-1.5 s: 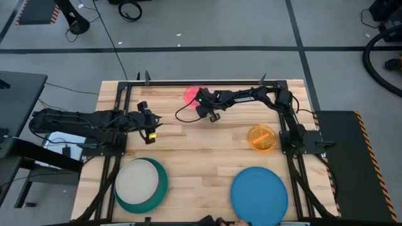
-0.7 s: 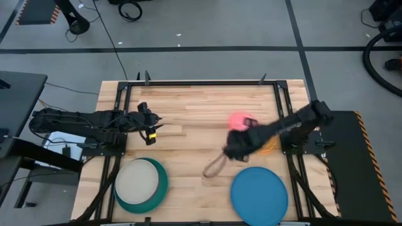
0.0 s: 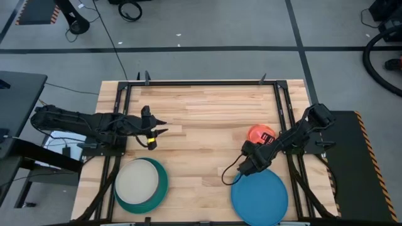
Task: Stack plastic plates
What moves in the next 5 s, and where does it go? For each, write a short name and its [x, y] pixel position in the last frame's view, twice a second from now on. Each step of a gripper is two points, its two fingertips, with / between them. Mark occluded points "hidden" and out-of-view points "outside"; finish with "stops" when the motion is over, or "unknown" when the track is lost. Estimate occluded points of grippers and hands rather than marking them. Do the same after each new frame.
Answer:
small pink translucent plate: [261, 136] [261, 136] [260, 137] [259, 137] [234, 145] [221, 147] [218, 145] [216, 144] [213, 139] [189, 153] [163, 168]
small orange translucent plate: [261, 139] [261, 139] [260, 138] [259, 138] [234, 147] [221, 149] [218, 146] [216, 145] [213, 140] [189, 154] [163, 169]
robot's left gripper: [167, 123]/[168, 129] [170, 126]/[171, 132] [171, 131]/[171, 137] [172, 137]/[171, 143] [186, 149]/[185, 155] [211, 148]/[208, 157] [216, 149]/[213, 158] [214, 152]/[213, 154] [213, 152]/[213, 153] [194, 160]/[194, 160] [157, 203]/[157, 203]
robot's right gripper: [258, 149]/[259, 148] [254, 151]/[257, 146] [254, 149]/[257, 145] [252, 147]/[252, 147] [234, 159]/[234, 159] [227, 159]/[227, 159] [224, 157]/[224, 157] [223, 156]/[223, 156] [222, 158]/[222, 152] [232, 148]/[232, 140] [226, 145]/[228, 137]

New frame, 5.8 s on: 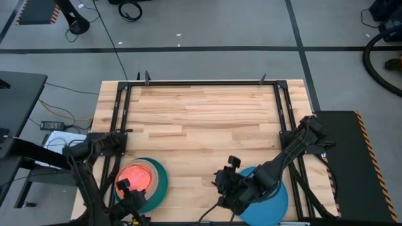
small pink translucent plate: [134, 179] [133, 178] [139, 180] [139, 180] [139, 180] [138, 180] [137, 181] [136, 182] [151, 166] [162, 164] [169, 145]
small orange translucent plate: [134, 180] [133, 179] [139, 180] [139, 180] [139, 180] [138, 180] [137, 181] [136, 182] [151, 167] [162, 164] [169, 146]
off-white plate: [137, 181] [137, 181] [137, 181] [137, 181] [137, 182] [136, 183] [135, 185] [136, 185] [148, 168] [160, 165] [166, 146]
green plate: [141, 185] [141, 185] [141, 185] [141, 185] [140, 186] [140, 186] [139, 187] [139, 186] [146, 173] [158, 169] [162, 149]
large blue plate: [259, 196] [259, 196] [259, 196] [259, 196] [259, 196] [259, 196] [259, 196] [259, 196] [259, 196] [259, 196] [234, 169]
robot's left gripper: [145, 192]/[145, 192] [145, 186]/[145, 187] [150, 189]/[152, 191] [152, 195]/[156, 202] [163, 197]/[166, 205] [166, 194]/[170, 200] [162, 194]/[167, 200] [165, 191]/[169, 194] [166, 189]/[167, 190] [169, 191]/[169, 192] [168, 173]/[169, 174]
robot's right gripper: [212, 181]/[215, 174] [212, 189]/[214, 181] [211, 190]/[213, 182] [212, 192]/[214, 184] [214, 195]/[215, 187] [215, 198]/[217, 190] [216, 197]/[216, 189] [218, 197]/[219, 188] [250, 191]/[252, 184] [254, 192]/[255, 185] [230, 164]/[232, 158]

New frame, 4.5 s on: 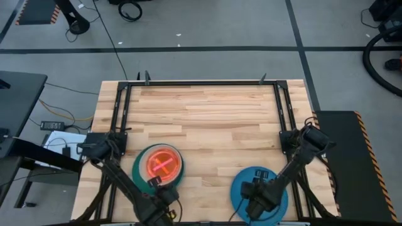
small pink translucent plate: [162, 164] [169, 145] [179, 137] [199, 137] [206, 133] [208, 132] [208, 132] [208, 132] [208, 132] [208, 135] [208, 138]
small orange translucent plate: [162, 164] [169, 146] [179, 138] [199, 137] [206, 133] [208, 132] [208, 132] [208, 132] [208, 133] [208, 136] [208, 138]
off-white plate: [160, 165] [166, 146] [175, 137] [197, 137] [207, 134] [209, 134] [209, 134] [209, 134] [209, 134] [209, 136] [209, 139]
green plate: [158, 169] [162, 149] [172, 141] [198, 144] [207, 141] stops
large blue plate: [259, 196] [234, 169] [209, 145] stops
robot's left gripper: [169, 191]/[169, 192] [168, 173]/[169, 174] [173, 166]/[173, 167] [201, 167]/[201, 168] [210, 162]/[209, 163] [203, 161]/[202, 169] [186, 144]/[186, 151] [175, 120]/[178, 126] [165, 109]/[168, 114] [160, 110]/[162, 116] [161, 117]/[162, 124]
robot's right gripper: [254, 192]/[255, 185] [230, 164]/[232, 158] [216, 134]/[218, 128] [240, 149]/[242, 142] [244, 164]/[246, 156] [238, 149]/[240, 142] [233, 125]/[233, 119] [220, 109]/[220, 103] [209, 113]/[210, 107] [211, 121]/[211, 115] [227, 119]/[228, 113]

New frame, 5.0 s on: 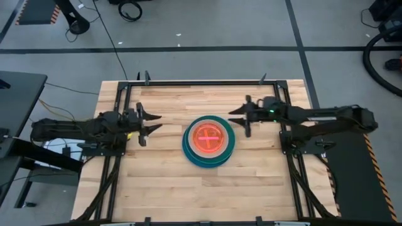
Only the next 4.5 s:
robot's left gripper: [161, 117]/[162, 124] [150, 116]/[151, 120] [156, 124]/[156, 125] [157, 128]/[157, 128] stops
robot's right gripper: [227, 119]/[228, 113] [248, 114]/[248, 114] [249, 125]/[249, 125] stops

